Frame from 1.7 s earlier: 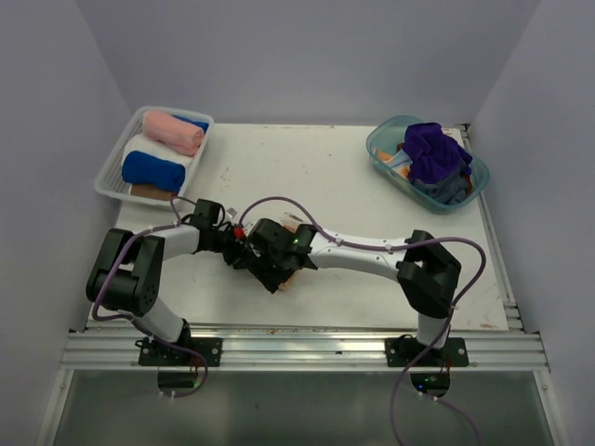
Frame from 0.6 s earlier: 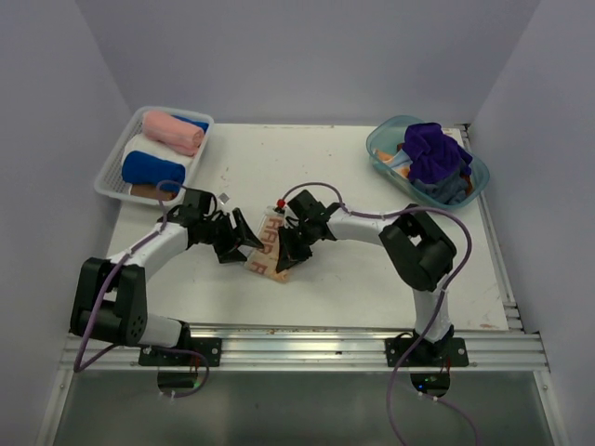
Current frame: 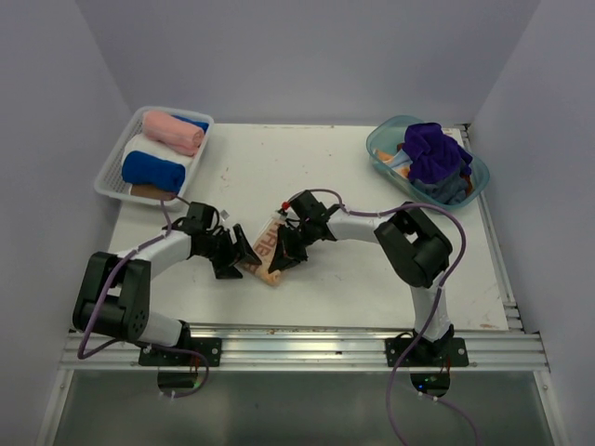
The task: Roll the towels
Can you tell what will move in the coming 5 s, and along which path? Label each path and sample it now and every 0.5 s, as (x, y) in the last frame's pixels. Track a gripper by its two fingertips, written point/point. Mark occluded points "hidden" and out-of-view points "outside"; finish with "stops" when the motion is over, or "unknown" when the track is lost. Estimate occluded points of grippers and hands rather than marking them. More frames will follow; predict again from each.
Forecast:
orange patterned towel: (271, 249) (274, 250) (278, 251) (281, 248) (281, 247) (280, 245) (279, 258) (277, 268) (278, 269) (280, 265) (280, 261)
robot's left gripper: (243, 274)/(260, 262) (256, 267)/(257, 266) (257, 266)/(257, 266) (257, 267)/(257, 267) (257, 267)/(257, 267) (251, 264)/(260, 257) (244, 263)/(260, 251) (242, 275)/(259, 262) (250, 269)/(256, 265) stops
robot's right gripper: (271, 272)/(271, 272) (270, 272)/(276, 274) (268, 261)/(281, 253) (257, 281)/(267, 268) (262, 284)/(272, 270) (269, 268)/(270, 268) (262, 276)/(263, 276) (262, 279)/(262, 279) (259, 280)/(268, 282) (254, 270)/(272, 260) (256, 287)/(268, 271)

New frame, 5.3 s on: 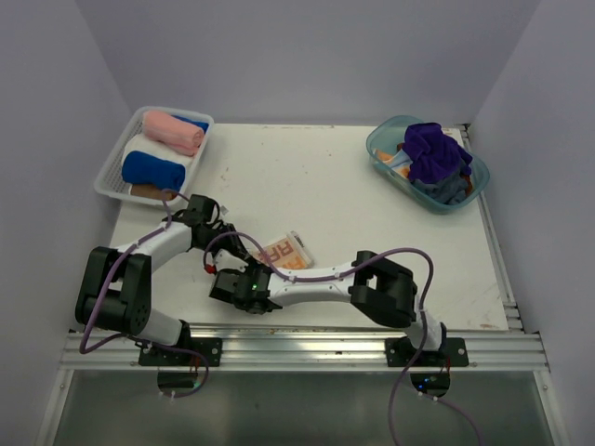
robot's left gripper: (249, 266)/(254, 262) (244, 259)/(260, 246) (248, 258)/(264, 245) (251, 268)/(267, 256) (262, 274)/(270, 269) stops
robot's right gripper: (261, 285)/(269, 271) (266, 274)/(267, 272) (268, 282)/(270, 281) (268, 282)/(269, 282) (263, 283)/(277, 282) (298, 257)/(314, 256) (314, 264)/(314, 264) (308, 257)/(320, 255) (263, 273)/(276, 260) (260, 283)/(270, 270) (264, 284)/(274, 270)

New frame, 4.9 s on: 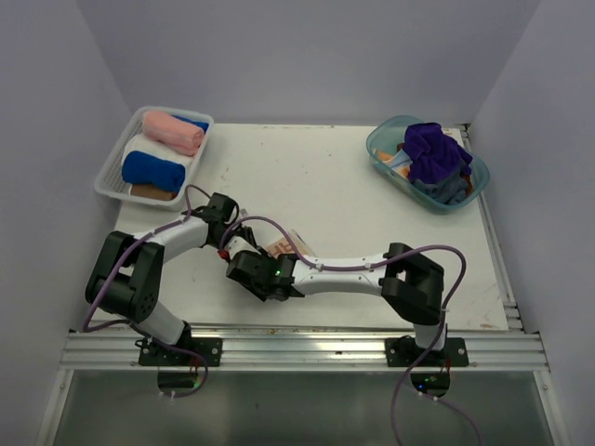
robot's left gripper: (261, 272)/(267, 268) (260, 271)/(268, 267) (258, 260)/(275, 250) (255, 255)/(273, 242) (253, 268)/(274, 256) (262, 270)/(275, 262) (269, 265)/(274, 262) (269, 265)/(274, 262) (267, 267)/(276, 261) (256, 256)/(273, 245) (257, 259)/(275, 247)
robot's right gripper: (262, 284)/(273, 270) (271, 280)/(277, 272) (282, 268)/(282, 268) (283, 276)/(283, 275) (282, 276)/(282, 276) (281, 280)/(282, 279) (291, 264)/(303, 258) (272, 280)/(282, 266) (283, 275)/(283, 274) (282, 269)/(283, 268) (278, 267)/(279, 266)

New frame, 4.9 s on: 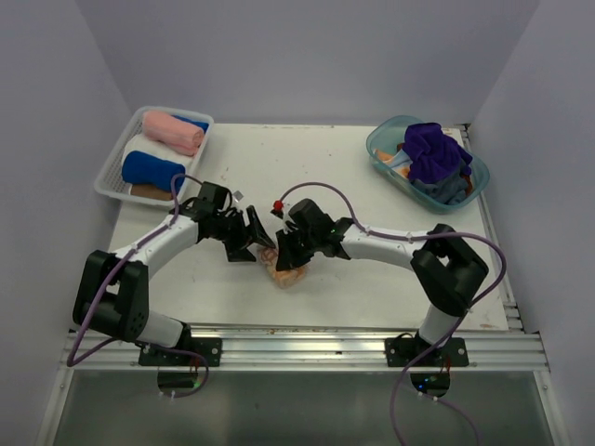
robot's left gripper: (257, 258)/(274, 246) (261, 267)/(280, 255) (266, 267)/(278, 259) (265, 269)/(278, 262) (266, 269)/(278, 262) (265, 271)/(278, 263) (260, 269)/(281, 257) (262, 263)/(283, 251) (262, 266)/(283, 254) (270, 265)/(276, 261) (270, 265)/(275, 262)
robot's right gripper: (279, 268)/(280, 267) (277, 271)/(278, 271) (274, 264)/(293, 257) (258, 284)/(274, 265) (272, 282)/(282, 268) (280, 275)/(280, 274) (280, 276)/(281, 276) (273, 279)/(273, 279) (281, 270)/(281, 270) (281, 267)/(282, 267) (286, 247)/(300, 244)

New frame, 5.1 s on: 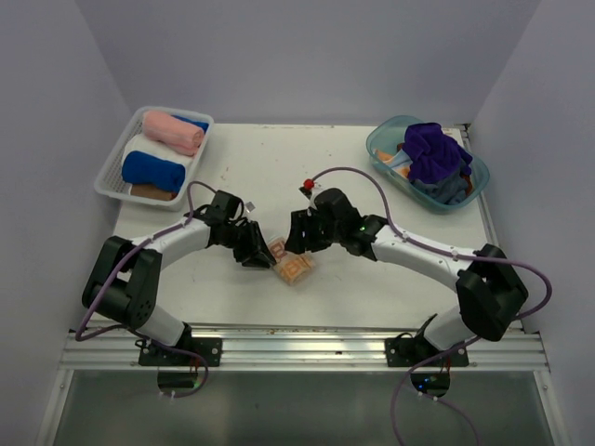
orange patterned towel: (292, 263) (292, 261) (290, 254) (288, 250) (288, 247) (286, 247) (285, 247) (285, 248) (283, 249) (284, 250) (280, 227)
robot's left gripper: (270, 265)/(275, 262) (270, 263)/(275, 260) (270, 263)/(276, 259) (258, 257)/(277, 245) (258, 264)/(278, 251) (266, 260)/(282, 246) (268, 253)/(283, 240) (270, 249)/(286, 235) (269, 243)/(286, 230) (278, 238)/(282, 234) (278, 222)/(282, 219)
robot's right gripper: (286, 248)/(300, 244) (278, 270)/(295, 255) (284, 279)/(296, 262) (286, 263)/(286, 263) (285, 257)/(285, 257) (284, 255)/(284, 255) (284, 253)/(285, 253) (285, 252)/(285, 252) (283, 252)/(284, 252) (277, 252)/(293, 250) (309, 222)/(332, 219)

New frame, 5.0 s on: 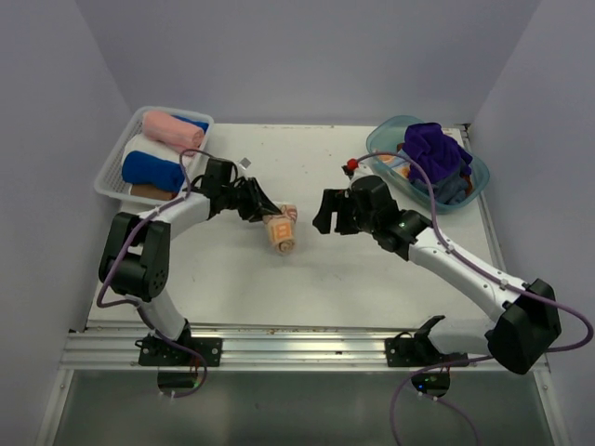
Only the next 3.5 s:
orange patterned towel: (281, 228) (248, 175) (175, 132) (173, 132) (171, 136) (169, 140) (167, 144) (165, 147)
robot's left gripper: (276, 216)/(280, 213) (244, 167)/(247, 163) (163, 126)/(164, 121) (155, 128)/(156, 123) (153, 149)/(154, 138) (149, 152)/(151, 133) (141, 142)/(143, 123) (134, 126)/(137, 107)
robot's right gripper: (314, 222)/(338, 220) (324, 234)/(348, 232) (324, 234)/(348, 233) (319, 237)/(343, 236) (316, 235)/(340, 234) (318, 234)/(341, 234) stops

